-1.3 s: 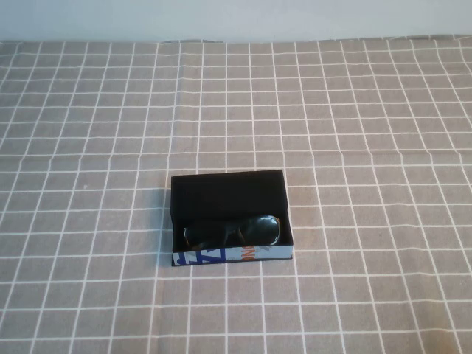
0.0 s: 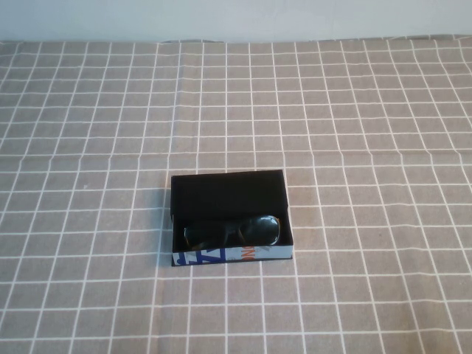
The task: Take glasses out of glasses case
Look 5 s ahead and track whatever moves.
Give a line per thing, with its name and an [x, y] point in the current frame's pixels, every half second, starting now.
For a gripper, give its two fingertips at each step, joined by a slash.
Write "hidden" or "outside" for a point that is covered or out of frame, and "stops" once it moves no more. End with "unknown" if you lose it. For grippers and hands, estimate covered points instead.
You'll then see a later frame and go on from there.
black glasses: [232, 232] [232, 232] [232, 232] [232, 235] [233, 239] [234, 241] [233, 240] [233, 237] [232, 227] [232, 157] [296, 197]
robot's right gripper: outside outside outside [339, 196]/[339, 196] [240, 225]/[242, 215] [240, 239]/[240, 218] [238, 242]/[237, 222] [237, 239]/[237, 221] [239, 235]/[239, 228] [224, 167]/[225, 165] [349, 163]/[351, 163]

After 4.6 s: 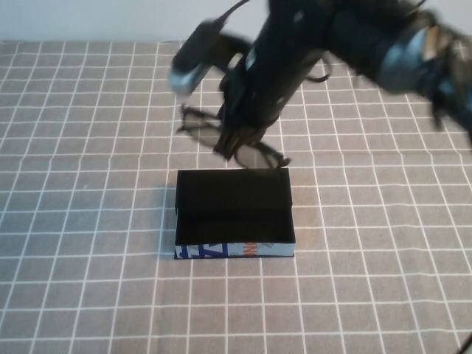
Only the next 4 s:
black glasses: [232, 140] [312, 212] [359, 260] [360, 269] stops
robot's right gripper: [233, 149]/[234, 148] [357, 179]/[358, 179] [363, 252]/[365, 252] [361, 252]/[385, 256] [441, 255]/[441, 255] outside outside outside outside

